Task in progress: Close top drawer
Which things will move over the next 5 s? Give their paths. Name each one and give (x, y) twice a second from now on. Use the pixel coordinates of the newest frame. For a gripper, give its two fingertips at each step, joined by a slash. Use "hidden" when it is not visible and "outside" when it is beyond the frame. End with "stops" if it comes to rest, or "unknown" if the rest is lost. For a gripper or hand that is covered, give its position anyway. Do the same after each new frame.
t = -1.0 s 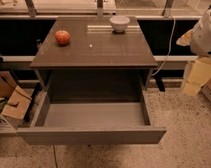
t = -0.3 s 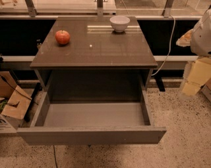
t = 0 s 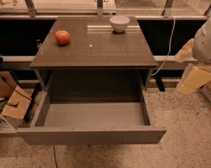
gray top drawer: (93, 111) (93, 111) (93, 111) (93, 111) (93, 111) (93, 111) (93, 111) (93, 108) (93, 102) stops
yellow-fingered robot gripper: (175, 59)/(177, 94) (167, 89)/(170, 103) (157, 118)/(158, 123) (157, 118)/(158, 123) (152, 122)/(153, 127) (143, 129)/(144, 133) (137, 133)/(138, 137) (134, 134)/(135, 138) (133, 131)/(134, 134) (130, 128)/(131, 132) (124, 122)/(125, 125)

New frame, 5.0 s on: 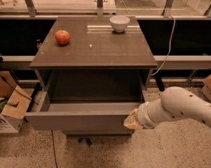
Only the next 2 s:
gray top drawer: (93, 101) (94, 98) (94, 93) (94, 91) (94, 87)
yellow-fingered robot gripper: (124, 122)/(125, 125) (121, 116)/(122, 119) (120, 113)/(121, 116) (117, 104)/(118, 107) (116, 98)/(117, 101)

